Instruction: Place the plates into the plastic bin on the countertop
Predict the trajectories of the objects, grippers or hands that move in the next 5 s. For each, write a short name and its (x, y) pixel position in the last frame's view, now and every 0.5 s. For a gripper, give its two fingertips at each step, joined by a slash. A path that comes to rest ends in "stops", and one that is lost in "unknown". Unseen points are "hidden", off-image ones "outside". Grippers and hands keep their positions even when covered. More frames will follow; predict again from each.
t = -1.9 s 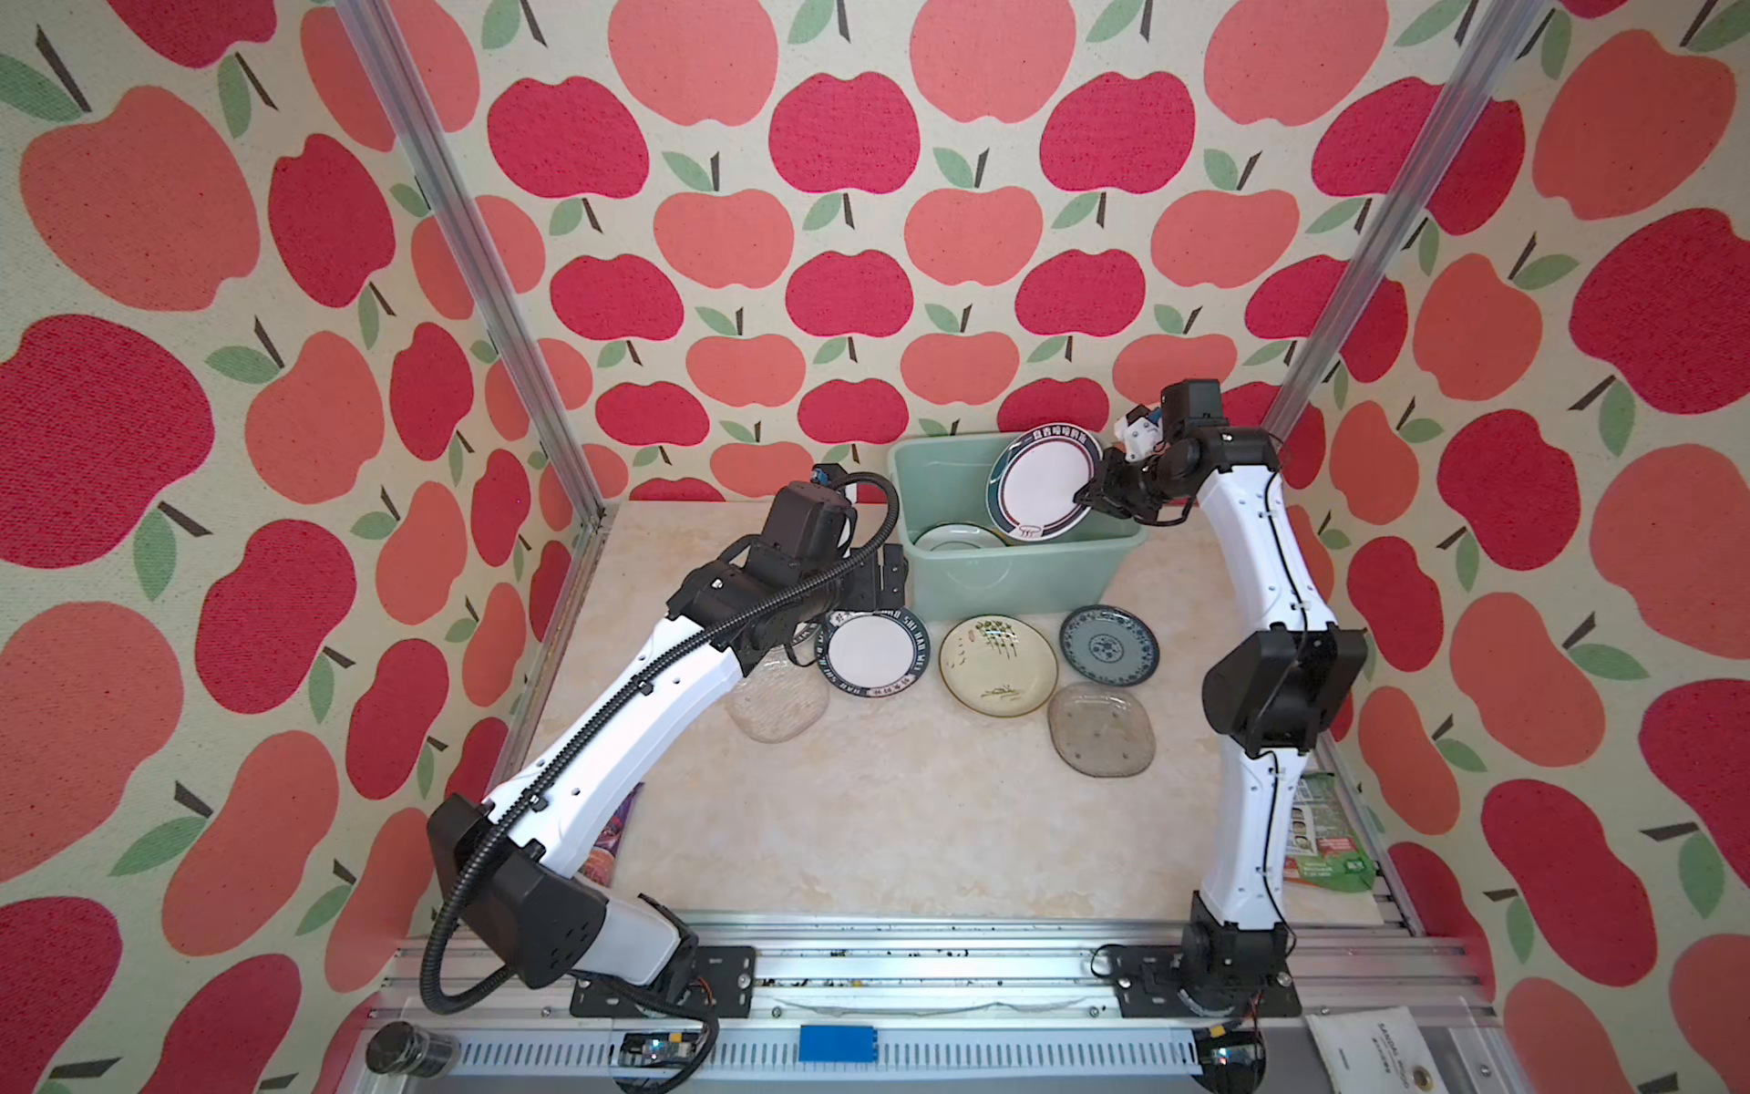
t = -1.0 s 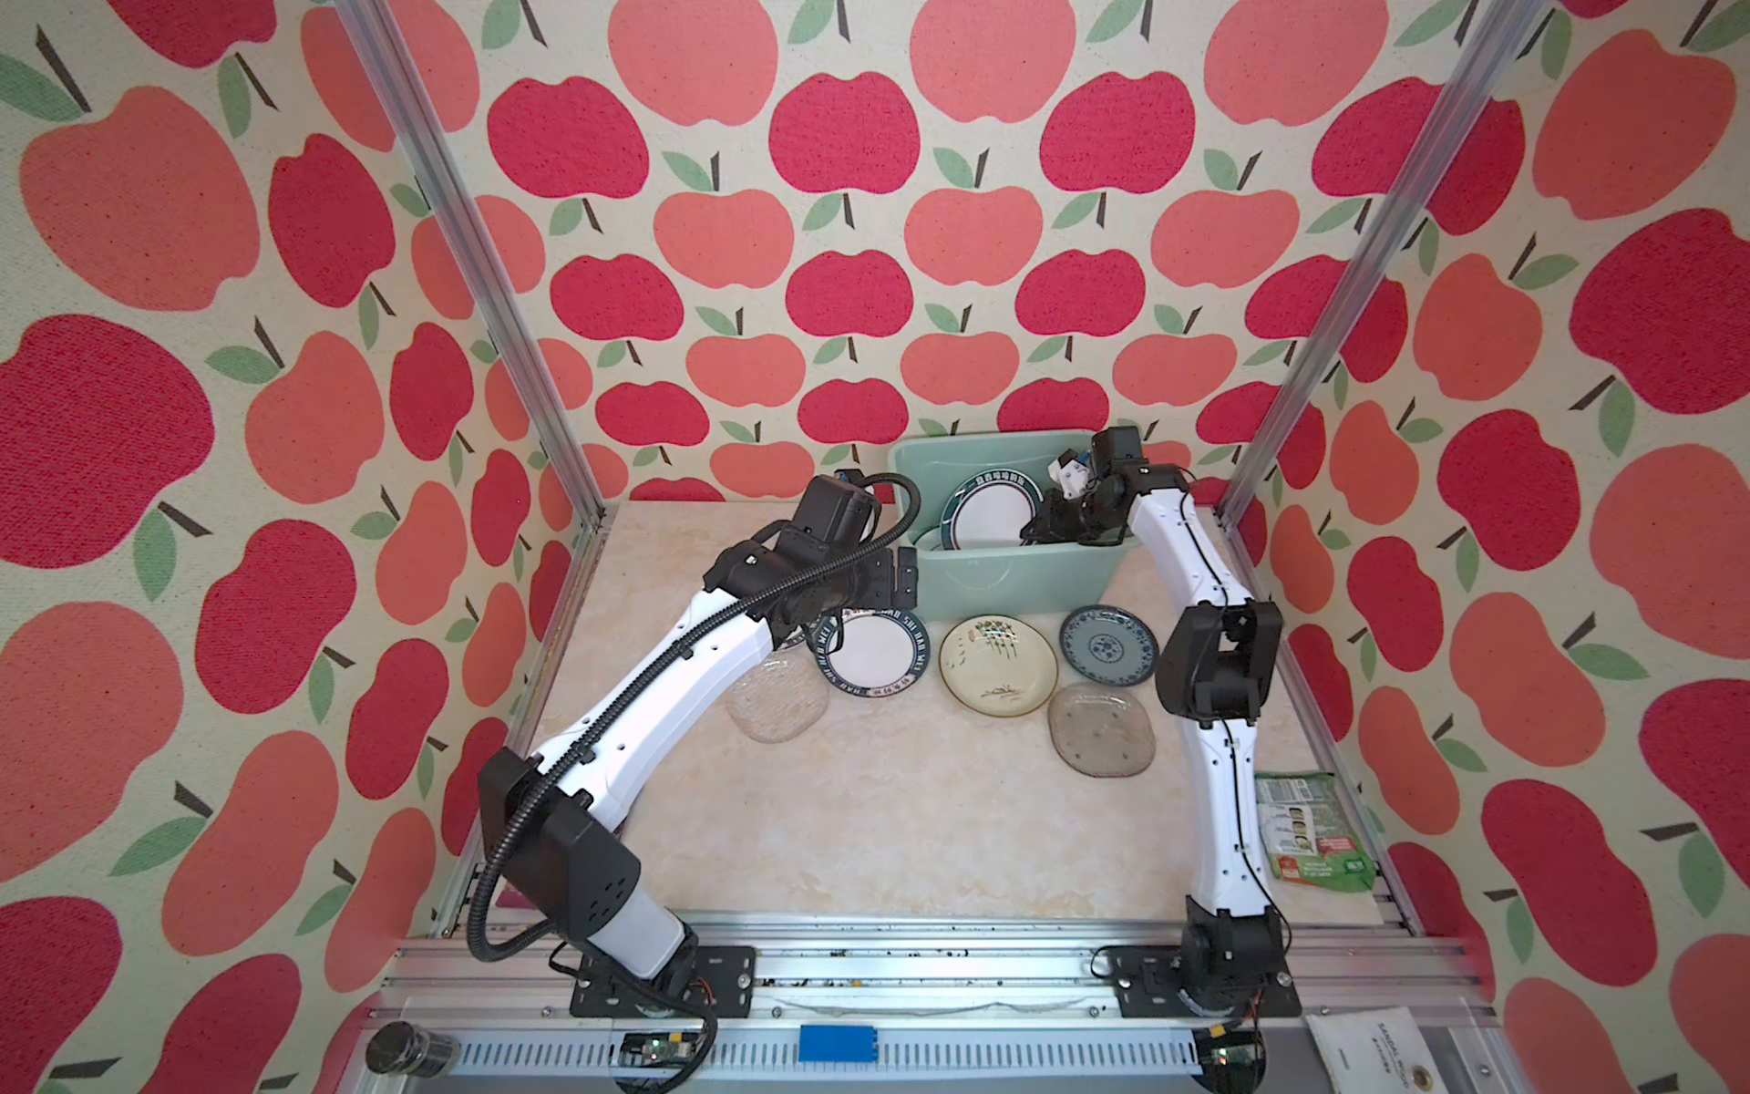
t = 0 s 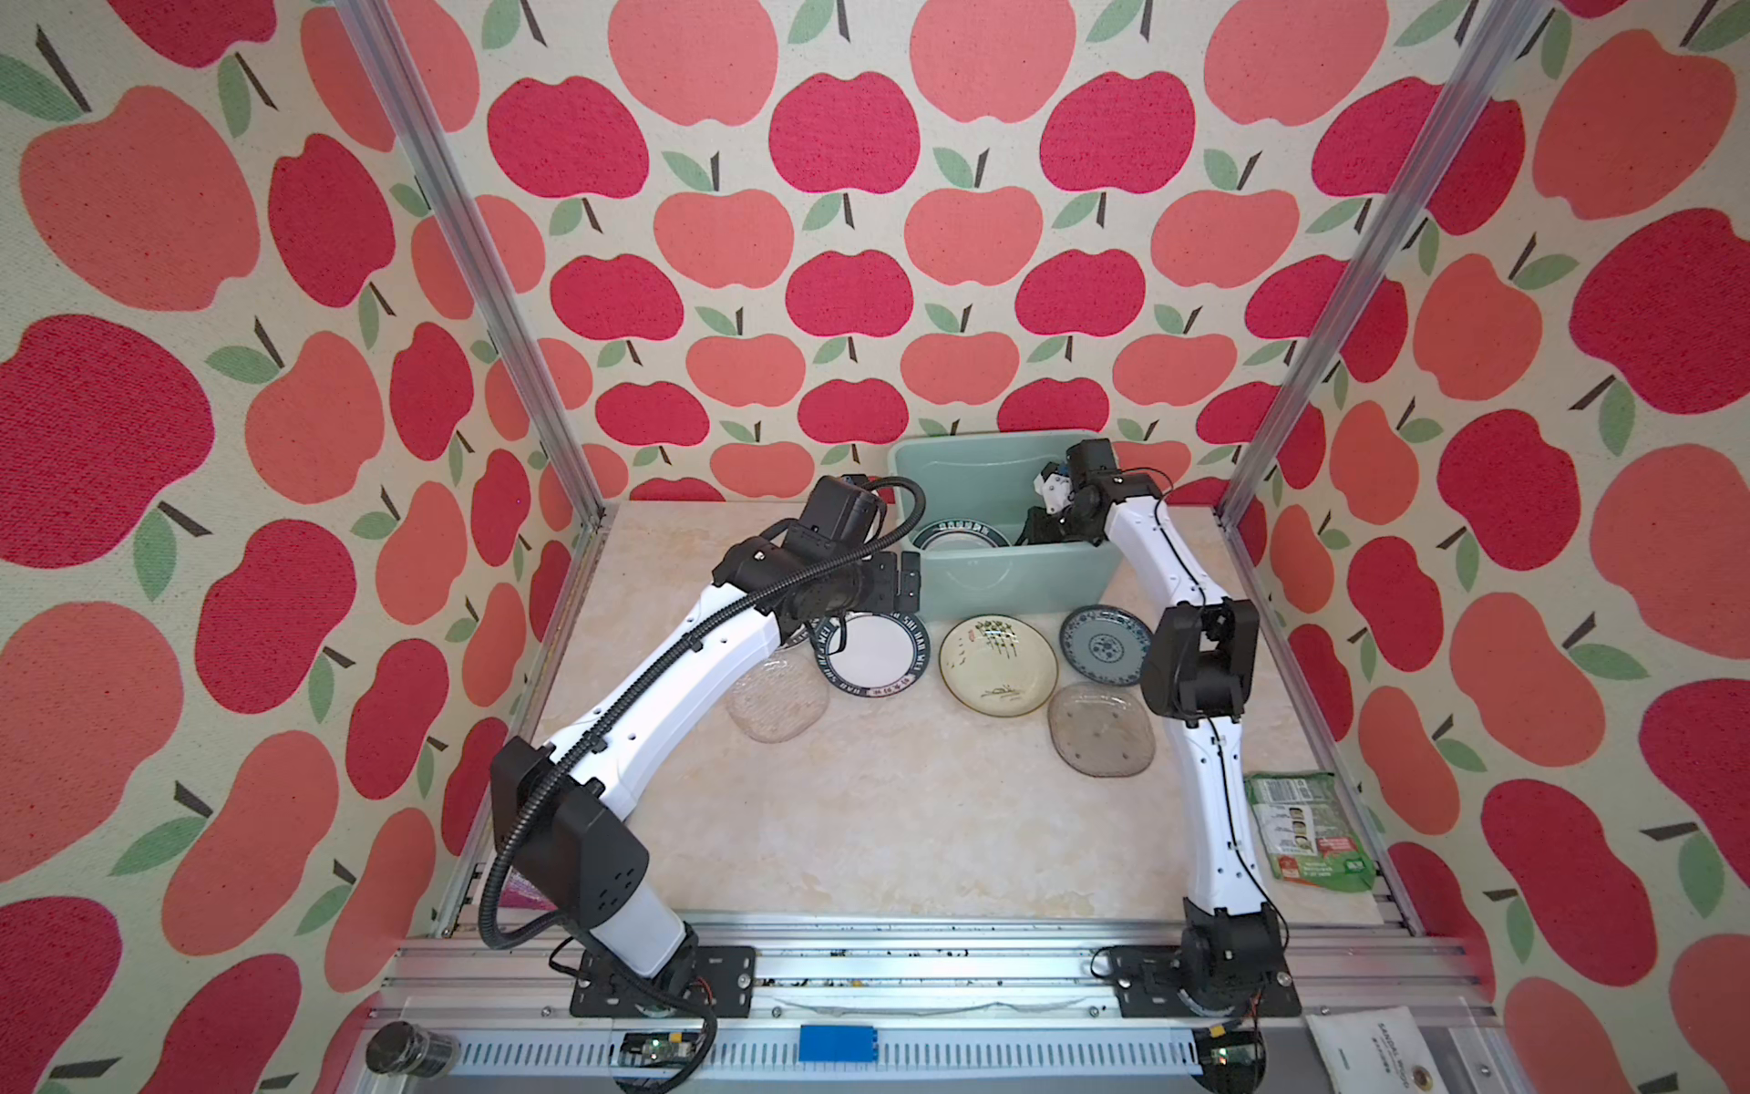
robot's left gripper: (847, 580)/(919, 582) (836, 572)/(908, 571) (737, 549)/(818, 541) (680, 632)/(758, 614) (663, 668)/(720, 617) (651, 702)/(691, 639) (667, 684)/(701, 638) (687, 676)/(716, 642) (704, 657)/(724, 632) (719, 642)/(732, 626) (729, 634)/(734, 628)
robot's right gripper: (1015, 548)/(1028, 550) (1006, 551)/(1031, 554) (1002, 494)/(1047, 494) (1022, 541)/(1076, 536) (987, 613)/(1035, 609) (863, 718)/(896, 660) (827, 775)/(828, 701) (811, 785)/(818, 714) (814, 778)/(830, 713) stops

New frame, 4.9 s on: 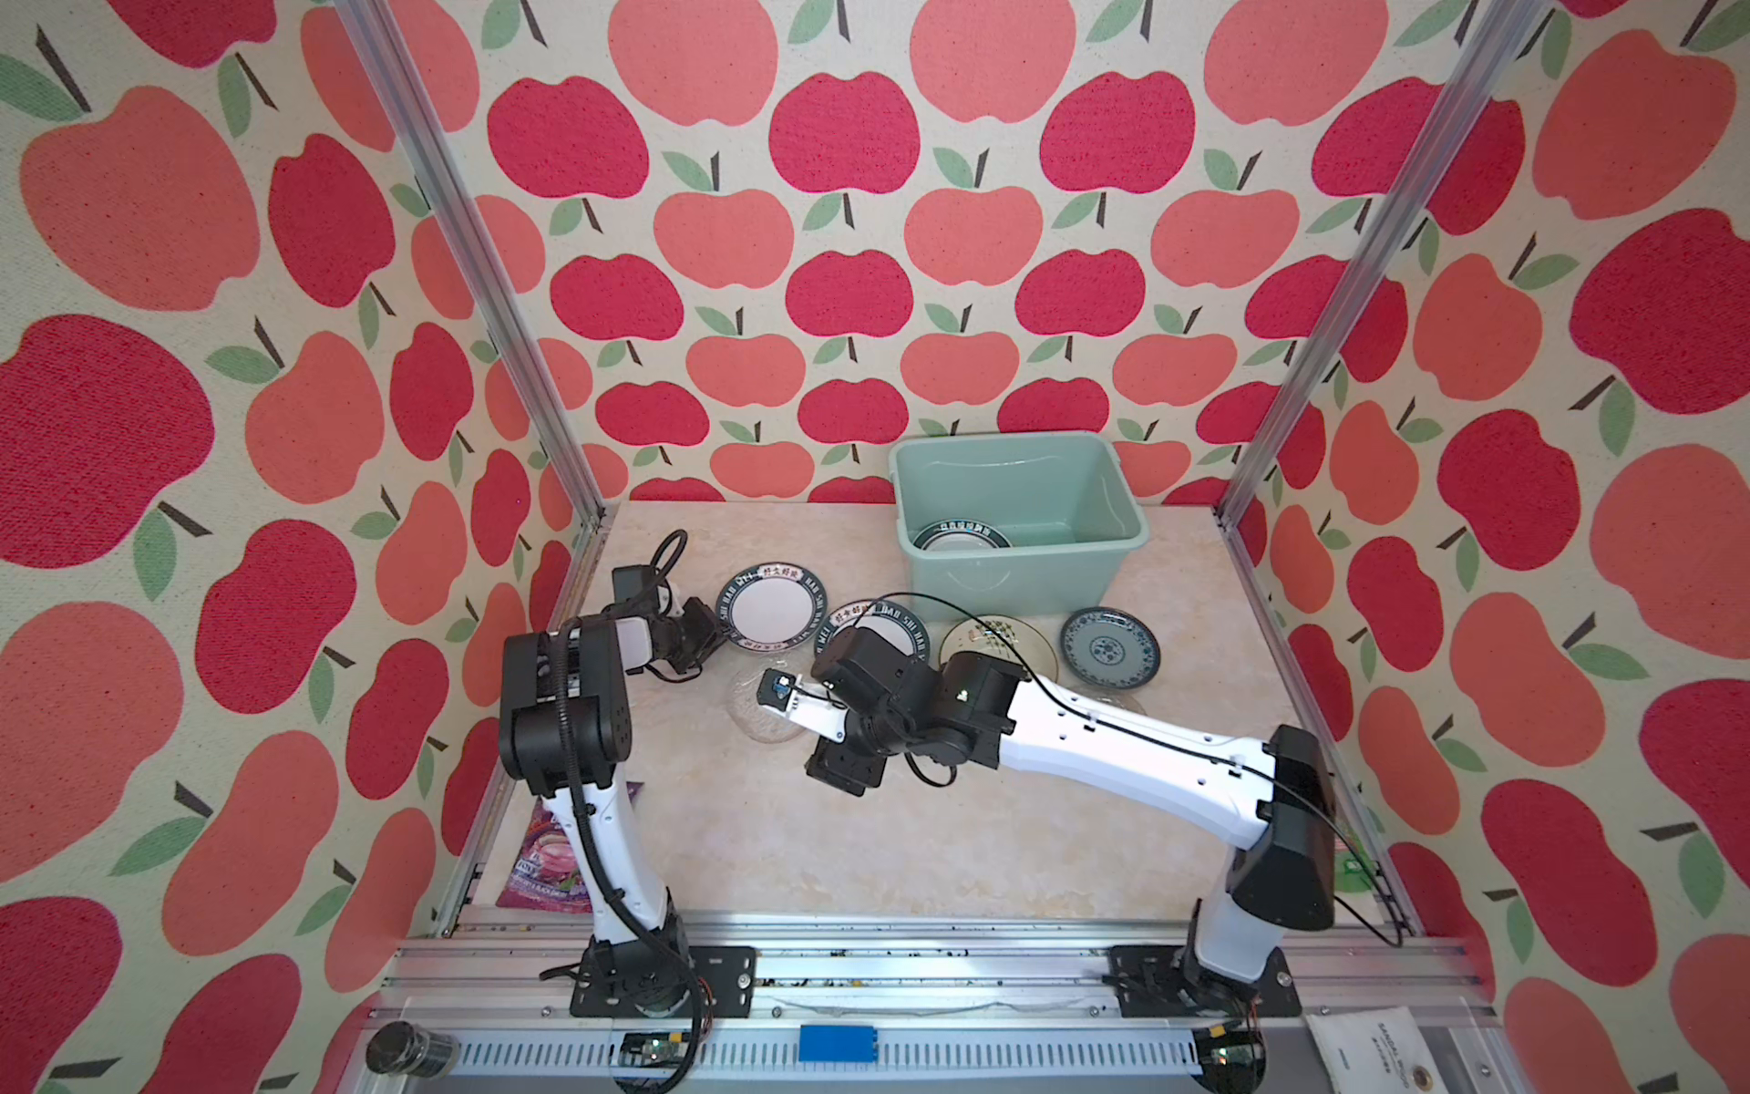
white plate with green lettered rim: (771, 607) (774, 607) (758, 603) (740, 582) (734, 557) (754, 551) (772, 548) (783, 539) (822, 537) (912, 511) (989, 468)
robot's left gripper: (727, 636)/(733, 628) (733, 630)/(735, 627) (720, 625)/(721, 622) (706, 610)/(707, 607) (695, 592)/(696, 589) (709, 588)/(710, 585) (731, 590)/(731, 587) (748, 590)/(749, 587) (735, 596)/(754, 569) (706, 546)/(737, 522) (776, 537)/(813, 518)
robot's right gripper: (810, 767)/(829, 707) (810, 765)/(829, 706) (803, 758)/(826, 702) (746, 640)/(787, 626) (771, 570)/(810, 584) (776, 549)/(809, 564) (785, 556)/(800, 563) (804, 541)/(810, 544) (819, 543)/(824, 544) (928, 512)/(933, 514) (1023, 447)/(1028, 449)

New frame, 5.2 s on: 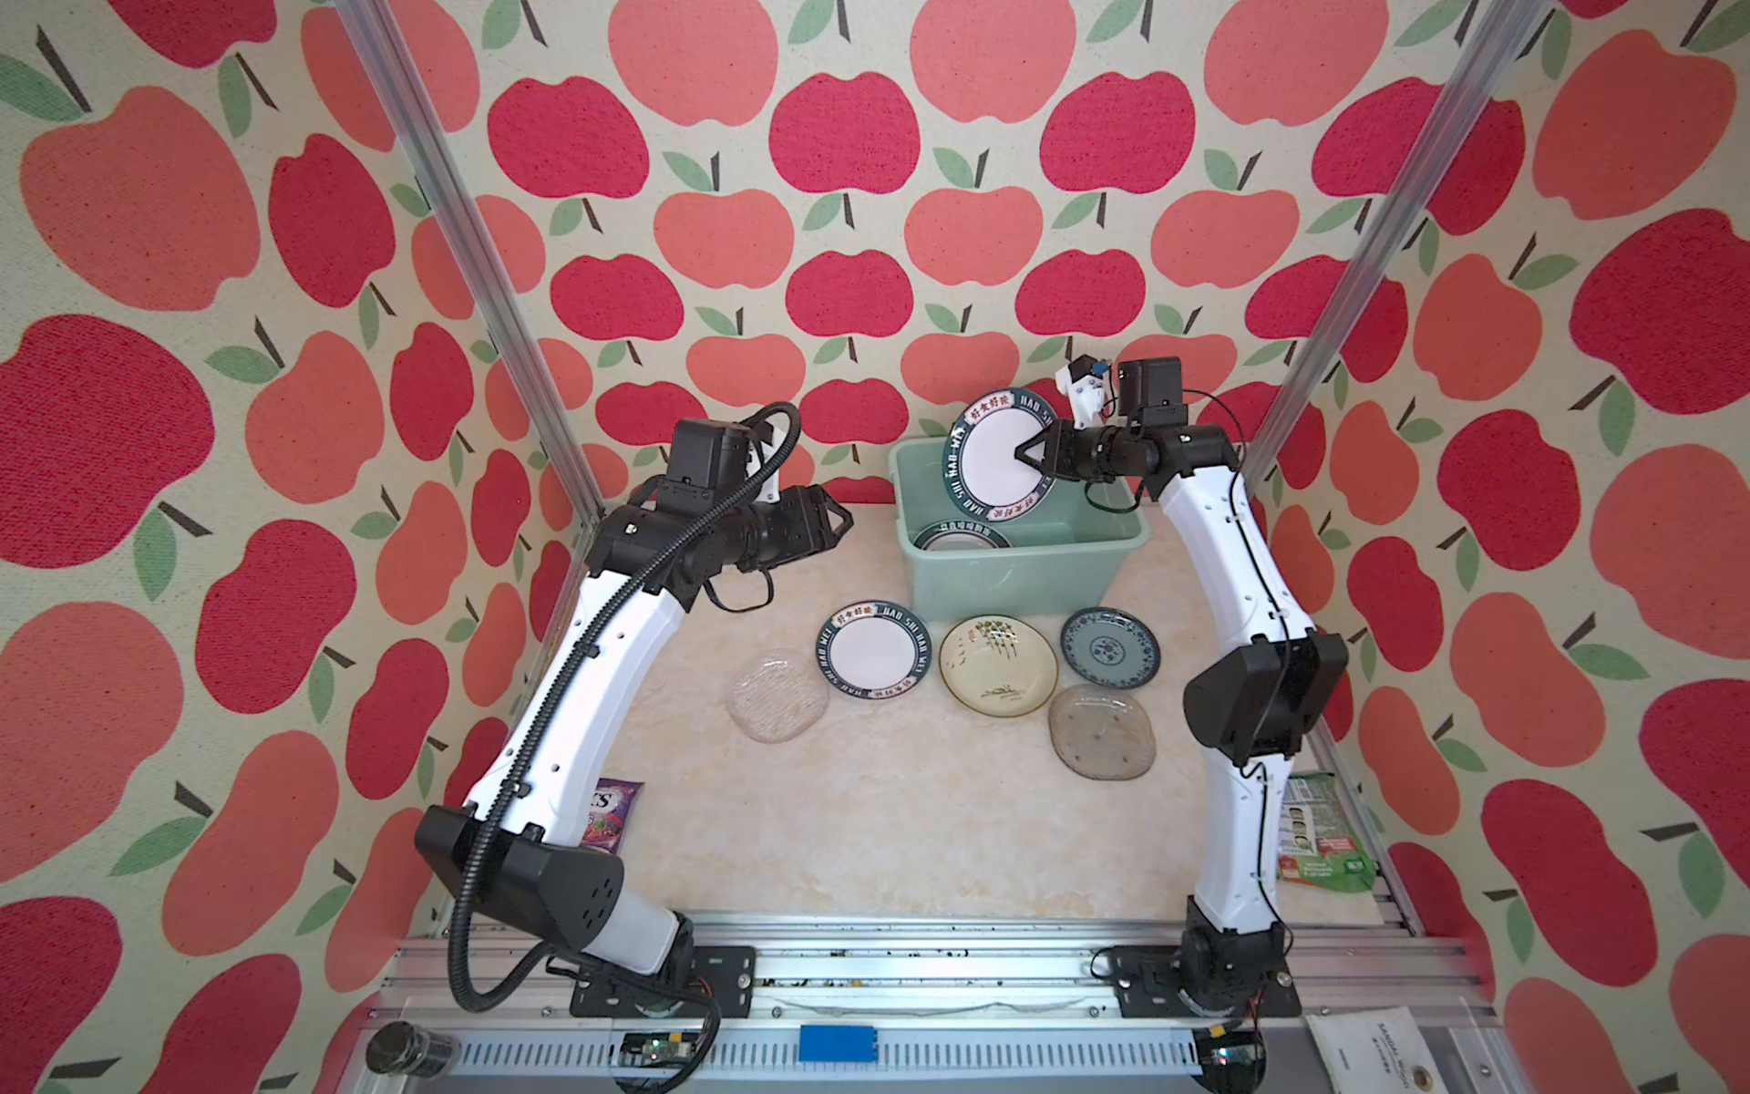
white plate with green lettered rim: (1003, 457) (976, 490) (969, 510) (968, 529) (968, 538) (968, 544) (966, 550) stops
robot's left gripper: (810, 533)/(850, 519) (840, 546)/(885, 536) (854, 552)/(899, 542) (864, 561)/(909, 552) (866, 566)/(911, 557) (867, 571)/(912, 562) (870, 571)/(914, 562) (852, 566)/(898, 559) (782, 539)/(848, 532) (697, 584)/(775, 582) (693, 586)/(771, 576)
robot's right gripper: (1017, 451)/(1022, 452) (990, 485)/(995, 485) (981, 503)/(986, 504) (983, 522)/(990, 523) (987, 526)/(998, 526) (991, 534)/(1005, 533) (996, 536)/(1017, 534) (1002, 534)/(1037, 530) (1034, 439)/(1075, 441) (1116, 462)/(1167, 464) (1152, 549)/(1232, 538)

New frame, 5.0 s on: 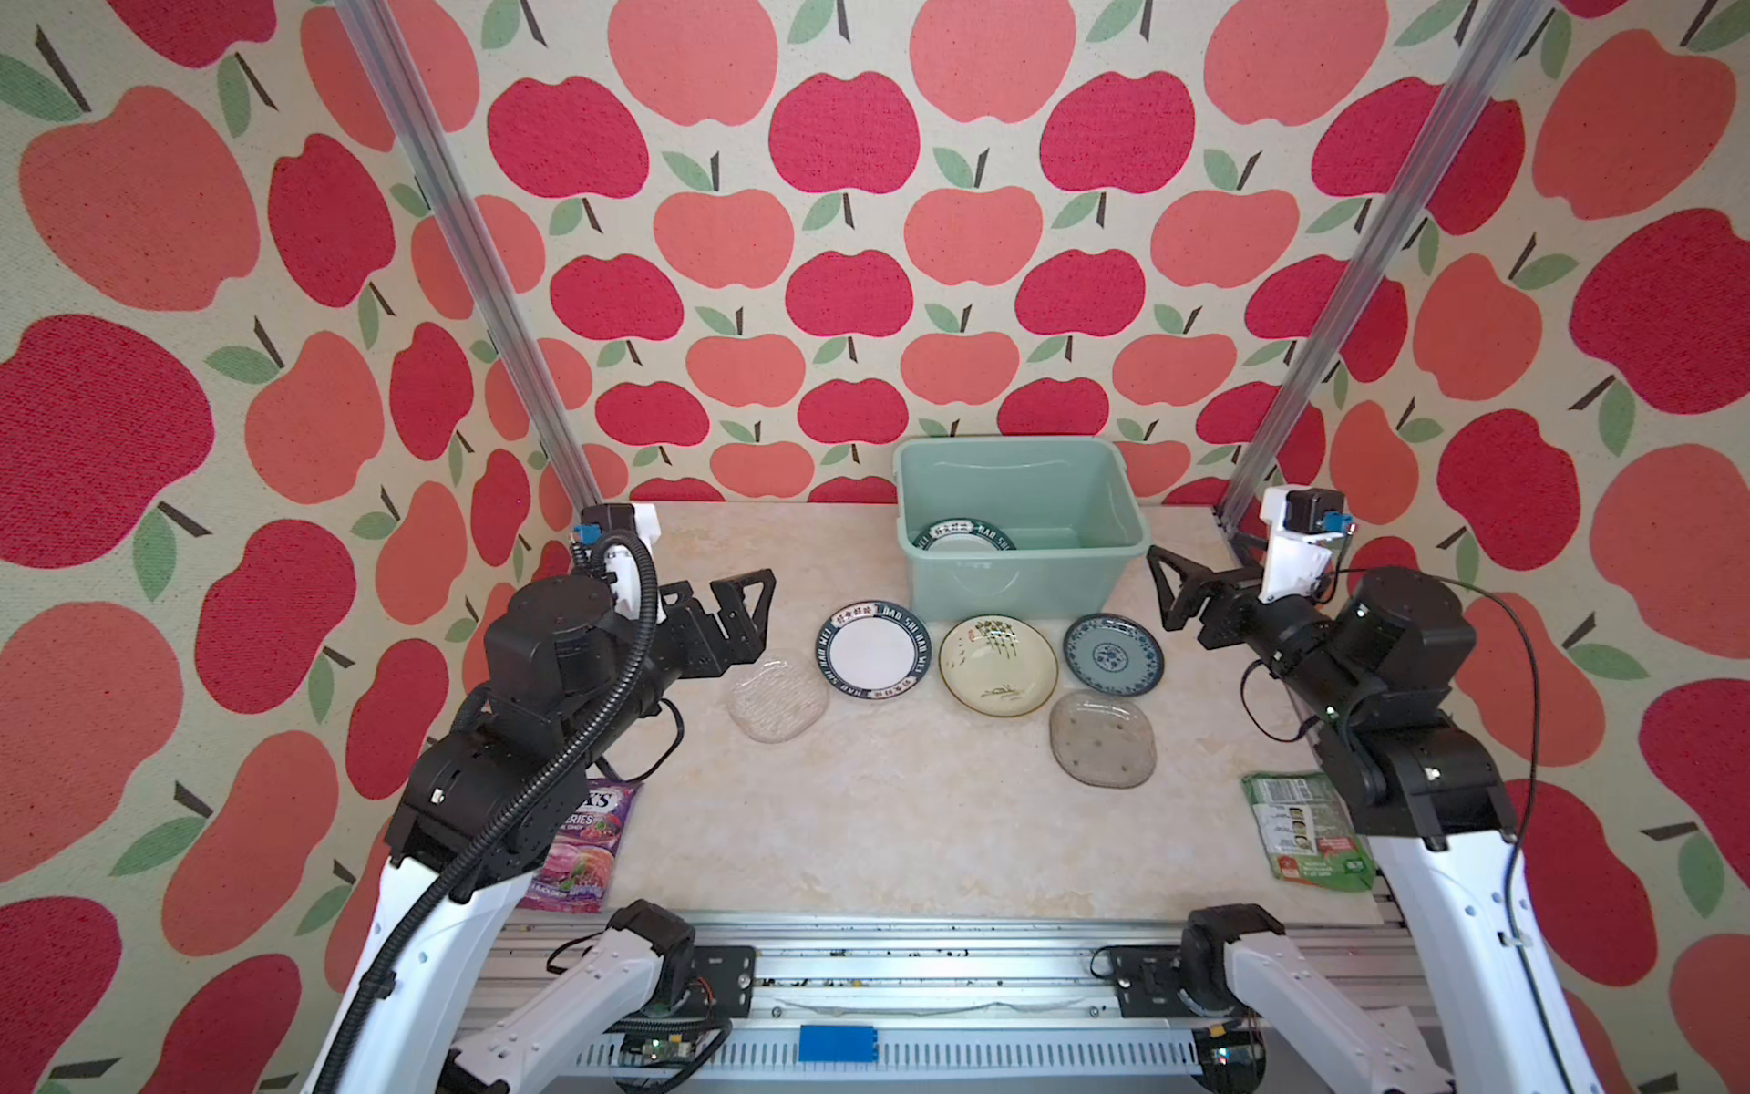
robot's left gripper: (693, 586)/(771, 576) (665, 585)/(718, 547) (677, 597)/(709, 546) (695, 607)/(740, 561) (742, 596)/(787, 565) (799, 600)/(840, 578) (817, 595)/(855, 575) (845, 602)/(877, 584) (851, 612)/(880, 595) (850, 624)/(879, 608) (847, 631)/(876, 615)
robot's right gripper: (1152, 549)/(1232, 538) (1159, 573)/(1224, 563) (1068, 592)/(1108, 607) (909, 659)/(955, 681) (869, 707)/(908, 739) (870, 719)/(899, 756) (878, 710)/(902, 749) (880, 689)/(897, 729) (875, 675)/(888, 712) stops

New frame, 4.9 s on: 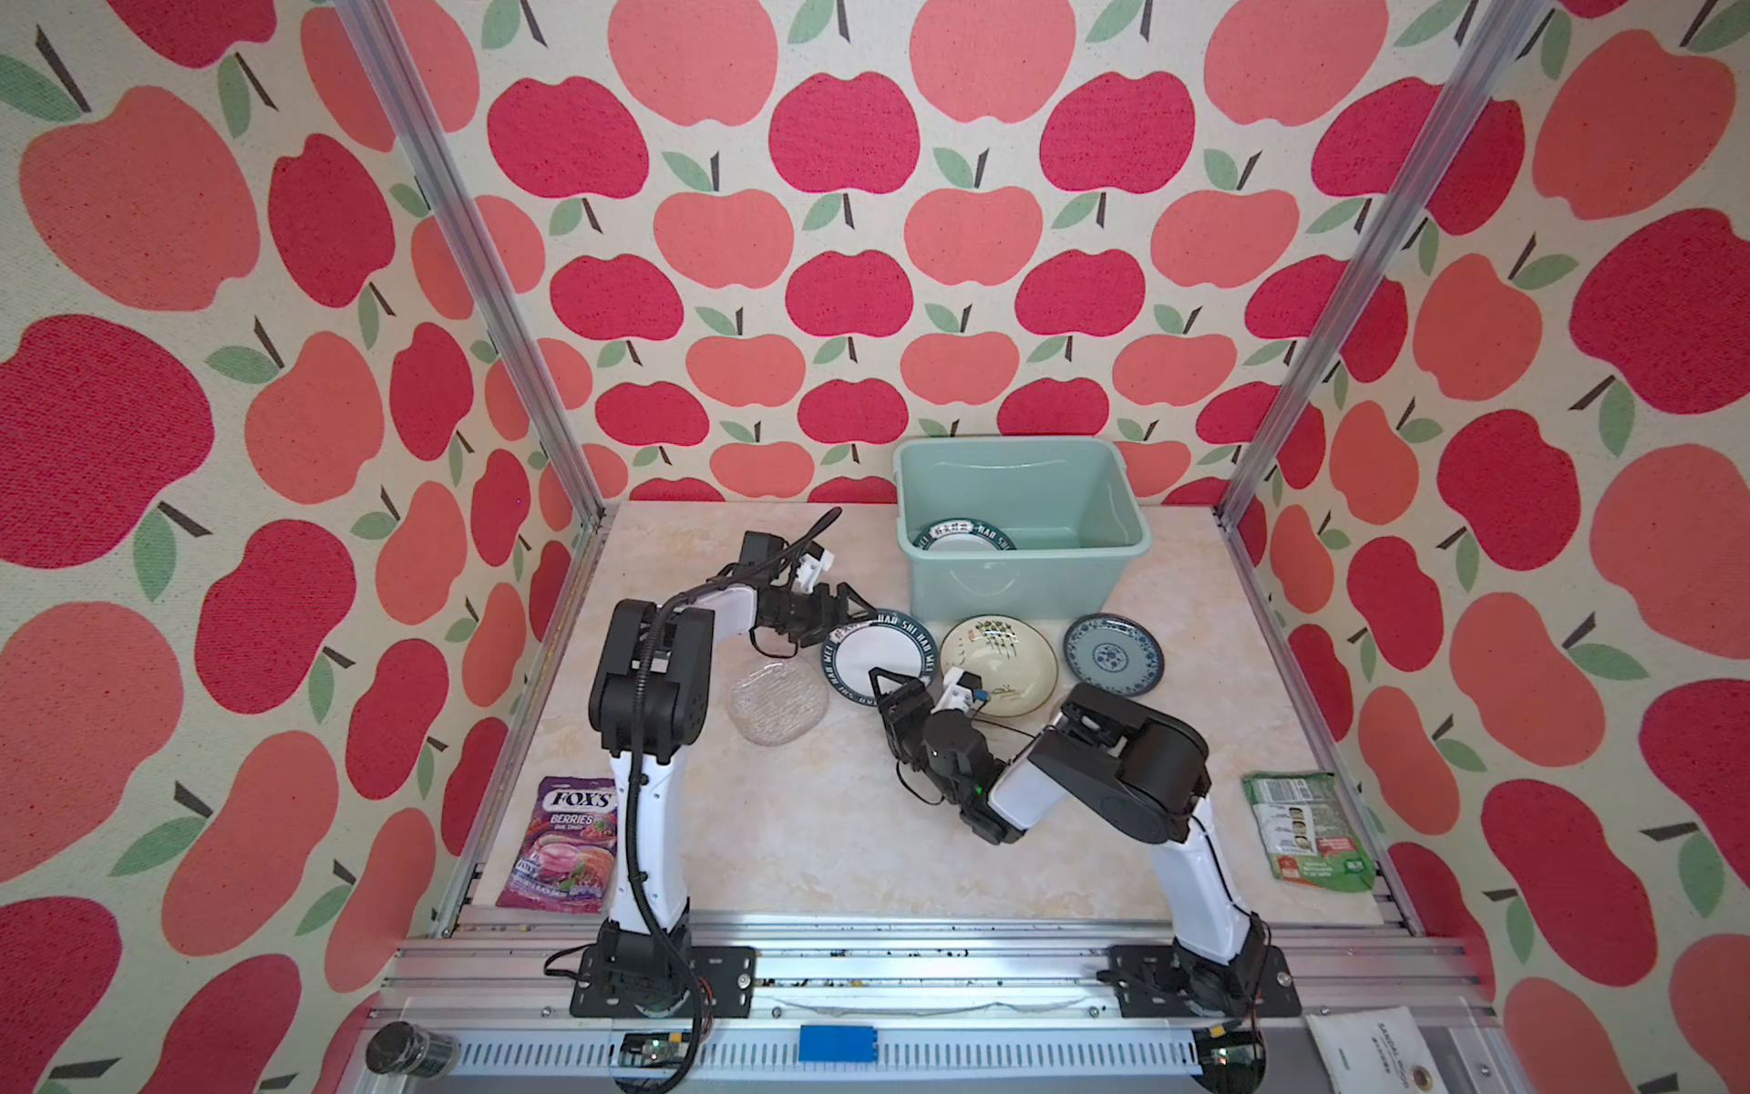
white plate with green lettered rim: (878, 656) (877, 656) (874, 652) (870, 647) (869, 656) (864, 650) (895, 679) (928, 701) (936, 712) (925, 712) (920, 705)
robot's left gripper: (848, 630)/(878, 614) (844, 632)/(873, 616) (840, 632)/(868, 616) (835, 630)/(863, 612) (818, 590)/(847, 573) (802, 565)/(841, 557) (772, 663)/(819, 665) (787, 731)/(829, 726) (840, 728)/(874, 730) (867, 713)/(887, 717) (879, 702)/(884, 703)
robot's right gripper: (873, 671)/(882, 702) (875, 680)/(882, 700) (876, 684)/(879, 695) (876, 686)/(877, 690) (882, 699)/(883, 702) (887, 692)/(889, 694) (942, 717)/(945, 718) (987, 743)/(989, 743) (993, 748)/(995, 749) (982, 749)/(983, 750) (975, 741)/(976, 741)

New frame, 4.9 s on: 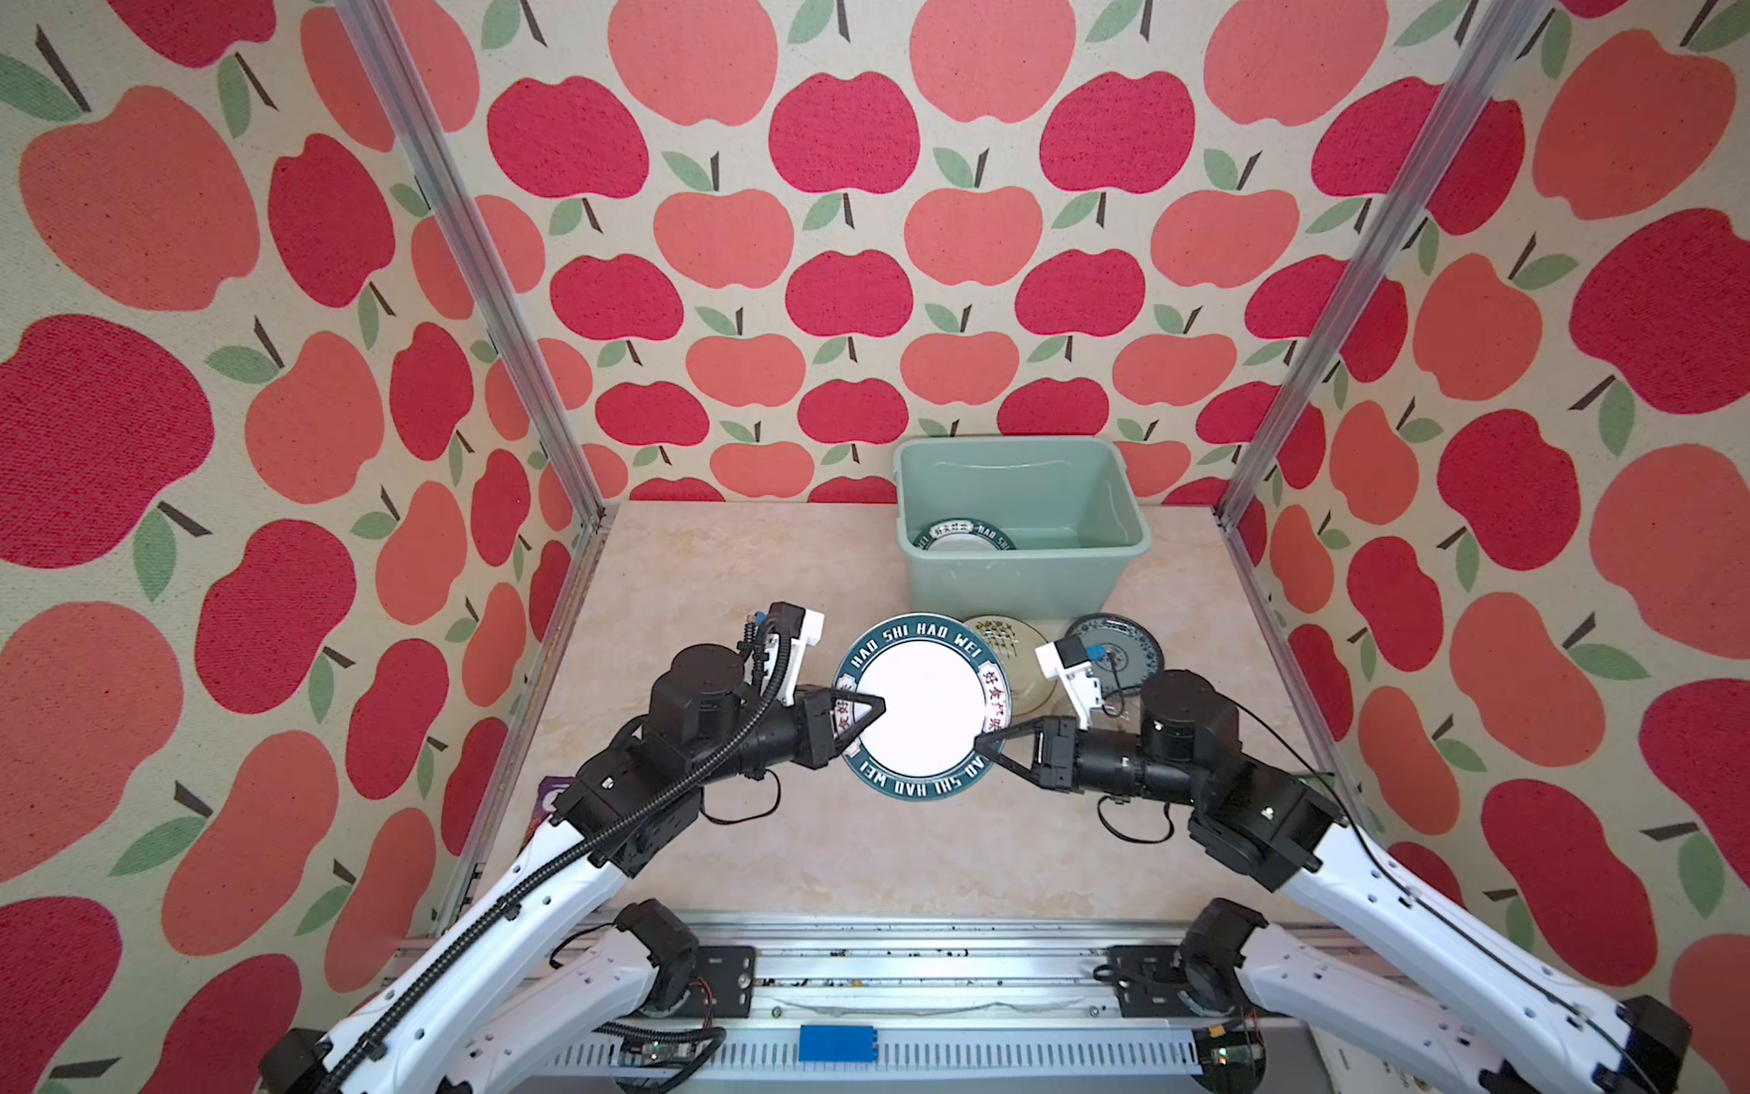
white plate with green lettered rim: (919, 706) (927, 703) (938, 708) (952, 685) (977, 638) (1006, 526) (1014, 483) (997, 479) (965, 508) (968, 531) (968, 539)
robot's left gripper: (877, 704)/(884, 705) (884, 702)/(889, 703) (892, 707)/(896, 706) (902, 696)/(907, 696) (855, 648)/(902, 642) (797, 575)/(848, 561) (805, 574)/(854, 553) (811, 581)/(864, 562) (822, 582)/(878, 568) stops
robot's right gripper: (975, 744)/(976, 745) (973, 728)/(980, 730) (967, 700)/(971, 701) (973, 690)/(974, 690) (1004, 648)/(1006, 650) (1032, 516)/(1034, 520) (1039, 484)/(1041, 488) (1023, 472)/(1025, 475) (986, 496)/(989, 499) (985, 528)/(988, 530) (986, 533)/(991, 536)

